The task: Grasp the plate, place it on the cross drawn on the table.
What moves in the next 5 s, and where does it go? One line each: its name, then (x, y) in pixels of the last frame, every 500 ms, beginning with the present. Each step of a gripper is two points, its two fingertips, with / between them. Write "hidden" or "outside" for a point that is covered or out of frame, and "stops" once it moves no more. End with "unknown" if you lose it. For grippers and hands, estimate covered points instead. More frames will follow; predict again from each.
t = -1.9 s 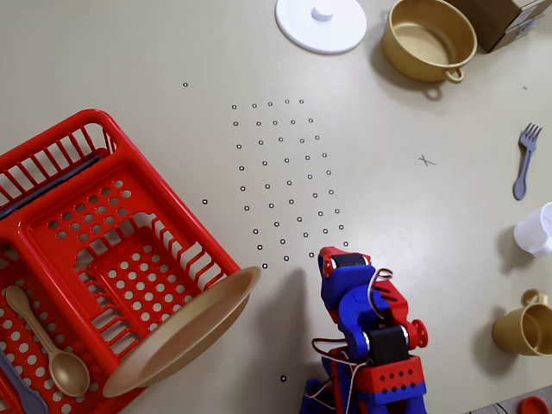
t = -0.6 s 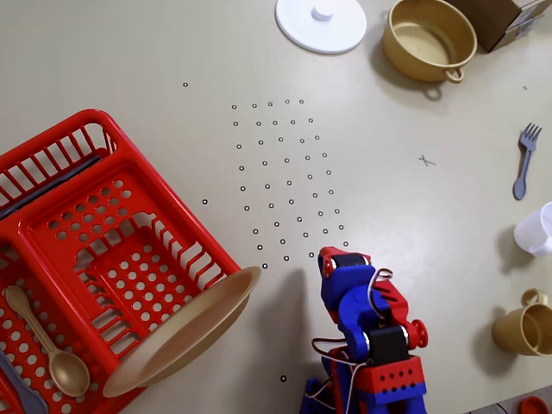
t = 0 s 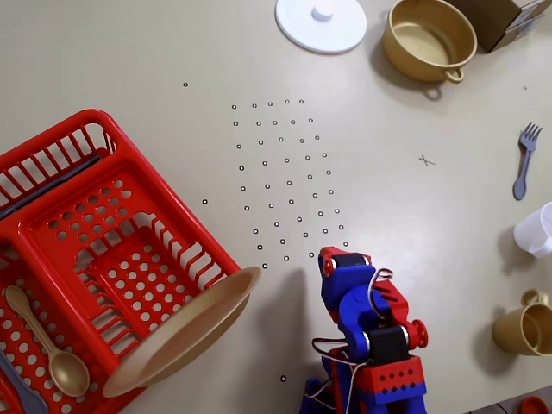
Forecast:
tan plate: (182, 332) (182, 332) (182, 332) (182, 332) (182, 332) (181, 332) (177, 332) (171, 325) (154, 289) (223, 193) (292, 98)
red and blue gripper: (324, 254)/(326, 264) (315, 211)/(327, 251) (317, 226)/(332, 272) (290, 237)/(317, 283) (241, 255)/(279, 296) (209, 276)/(242, 310) (208, 279)/(230, 303) (205, 276)/(217, 291) (194, 248)/(203, 260) (265, 177)/(272, 188) (336, 106)/(341, 117)

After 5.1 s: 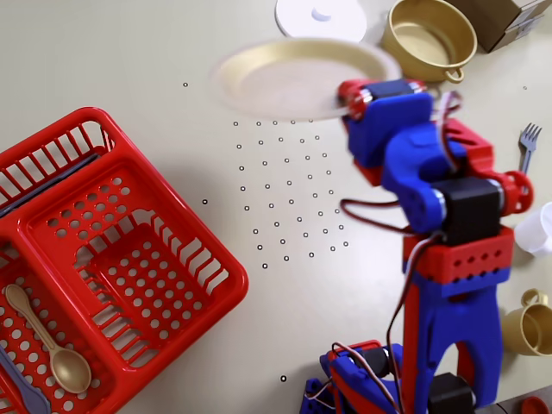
tan plate: (305, 78) (388, 77) (434, 98) (445, 146) (445, 148) (423, 149) (417, 146) stops
red and blue gripper: (350, 91)/(355, 103) (430, 85)/(429, 96) (467, 103)/(464, 112) (471, 149)/(467, 159) (459, 161)/(456, 170) (433, 170)/(431, 181) (424, 172)/(421, 191) (394, 161)/(393, 179) (365, 150)/(366, 166) (344, 209)/(346, 222) (332, 236)/(333, 247)

